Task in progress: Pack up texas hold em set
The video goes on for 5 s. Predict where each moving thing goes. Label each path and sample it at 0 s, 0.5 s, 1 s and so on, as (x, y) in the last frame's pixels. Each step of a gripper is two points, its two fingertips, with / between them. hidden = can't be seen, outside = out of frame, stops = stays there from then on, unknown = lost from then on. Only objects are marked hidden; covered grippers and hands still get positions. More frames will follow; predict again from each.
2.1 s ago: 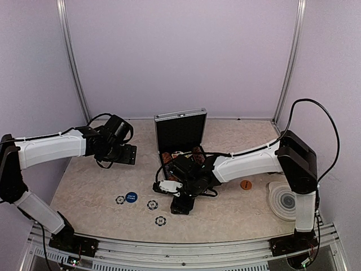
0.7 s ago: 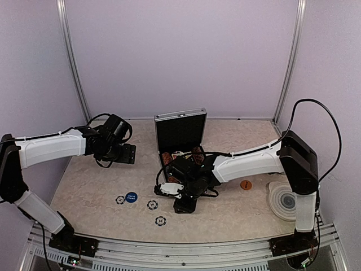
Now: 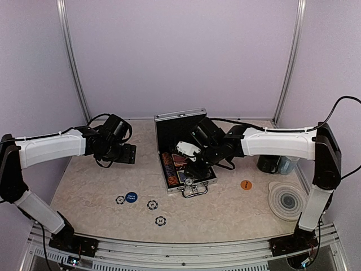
robot's left gripper: (116, 155)/(134, 157) (116, 156)/(134, 158) (116, 157)/(134, 158) (116, 157)/(134, 158) (116, 157)/(134, 158) (116, 156)/(134, 158) (117, 157)/(135, 158) (129, 157)/(147, 158) (160, 164)/(175, 161) (177, 168)/(188, 164) (186, 169)/(195, 164)
robot's right gripper: (185, 175)/(189, 166) (183, 168)/(190, 158) (185, 181)/(193, 170) (184, 181)/(192, 170) (186, 180)/(193, 172) (186, 181)/(191, 175) (187, 179)/(193, 173) (189, 171)/(194, 165) (192, 178)/(197, 170) stops

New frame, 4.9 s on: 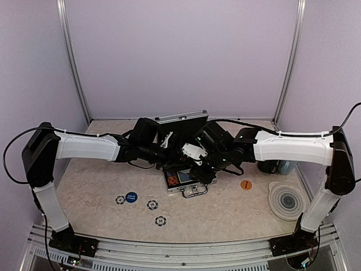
robot's left gripper: (184, 167)/(193, 163) (188, 171)/(196, 166) (192, 172)/(196, 170) (194, 172)/(194, 172) (193, 156)/(193, 156) (211, 166)/(211, 166) (205, 175)/(205, 175) (206, 173)/(206, 174) (200, 168)/(210, 176) (159, 156)/(181, 165) (115, 183)/(138, 184)
robot's right gripper: (190, 178)/(196, 170) (191, 178)/(196, 169) (190, 177)/(196, 168) (189, 178)/(196, 166) (207, 151)/(225, 134) (217, 151)/(238, 139) (220, 151)/(240, 139) (220, 151)/(240, 139) (218, 154)/(238, 142) (209, 165)/(226, 150) (164, 194)/(173, 172)

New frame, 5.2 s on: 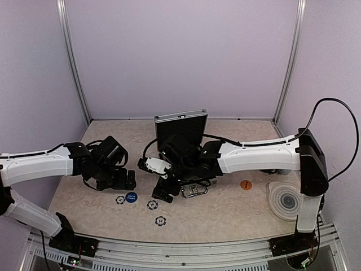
black and white poker chip: (120, 200) (120, 200) (120, 200) (121, 200) (123, 198) (126, 196) (128, 194) stops
blue small blind button: (131, 197) (131, 197) (131, 197) (132, 197) (135, 196) (139, 195) stops
robot's left gripper: (112, 185)/(135, 185) (110, 196)/(130, 194) (111, 200)/(128, 199) (110, 201)/(124, 200) (116, 198)/(130, 197) (121, 197)/(131, 196) (123, 195)/(131, 195) (123, 190)/(131, 190) (120, 191)/(133, 192) (122, 191)/(135, 192) (124, 193)/(134, 194)
robot's right gripper: (154, 196)/(163, 174) (154, 208)/(161, 186) (158, 206)/(166, 183) (164, 204)/(173, 181) (168, 200)/(177, 177) (170, 195)/(180, 173) (171, 195)/(182, 172) (172, 194)/(183, 172) (171, 191)/(184, 171) stops

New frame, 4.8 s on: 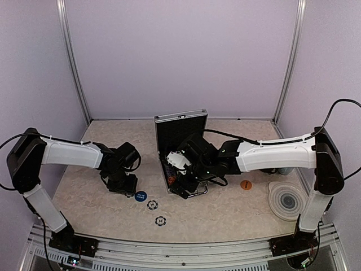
black and white poker chip: (129, 194) (130, 194) (131, 195) (132, 195) (133, 195) hidden hidden hidden (159, 206) hidden (159, 206)
black and white poker chip: (152, 205) (152, 205) (152, 205) (152, 205) (152, 205) (156, 209) (162, 214) (168, 217) (169, 217) hidden hidden
black and white poker chip: (160, 221) (160, 221) (160, 221) (160, 221) (160, 221) (163, 223) (166, 226) stops
blue small blind button: (141, 196) (142, 196) (142, 196) (143, 196) (143, 196) hidden hidden hidden (149, 196) hidden (149, 196)
robot's left gripper: (122, 192)/(135, 193) (126, 194)/(135, 195) (127, 195)/(135, 196) (129, 193)/(137, 194) (127, 187)/(133, 187) (132, 194)/(135, 195) (151, 211)/(153, 212) (166, 213)/(168, 214) (143, 189)/(156, 190) (122, 172)/(138, 170) (124, 177)/(141, 175)
robot's right gripper: (171, 191)/(184, 171) (170, 190)/(183, 170) (170, 190)/(183, 170) (169, 189)/(182, 169) (169, 190)/(182, 170) (169, 190)/(182, 170) (168, 190)/(180, 170) (172, 191)/(185, 171) (158, 201)/(167, 178) (154, 225)/(160, 203) (159, 219)/(167, 199)

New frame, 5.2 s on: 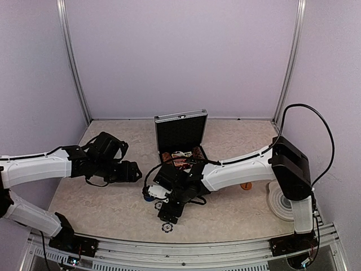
robot's left gripper: (124, 176)/(141, 175) (126, 175)/(142, 174) (126, 175)/(143, 174) (126, 175)/(143, 174) (127, 175)/(143, 174) (126, 175)/(143, 174) (126, 176)/(143, 174) (126, 176)/(143, 174) (126, 176)/(143, 174) (126, 176)/(143, 174) (130, 183)/(146, 182)
robot's right gripper: (162, 220)/(170, 200) (166, 221)/(174, 202) (170, 222)/(177, 205) (168, 223)/(175, 206) (170, 221)/(174, 210) (170, 219)/(173, 211) (169, 214)/(174, 203) (173, 224)/(179, 209) (171, 221)/(175, 212) (171, 220)/(174, 212) (165, 222)/(168, 213)

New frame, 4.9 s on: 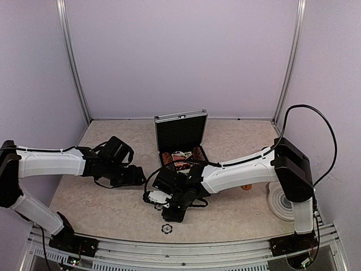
robot's left gripper: (129, 182)/(145, 180) (129, 181)/(145, 179) (127, 176)/(143, 174) (126, 177)/(143, 175) (127, 177)/(143, 175) (127, 177)/(143, 175) (127, 177)/(143, 175) (127, 177)/(143, 176) (130, 174)/(146, 172) stops
robot's right gripper: (167, 221)/(169, 213) (165, 223)/(167, 215) (167, 220)/(169, 212) (166, 223)/(171, 207) (168, 220)/(173, 205) (167, 223)/(172, 209) (164, 222)/(168, 209) (164, 223)/(168, 210) (168, 224)/(172, 210) stops

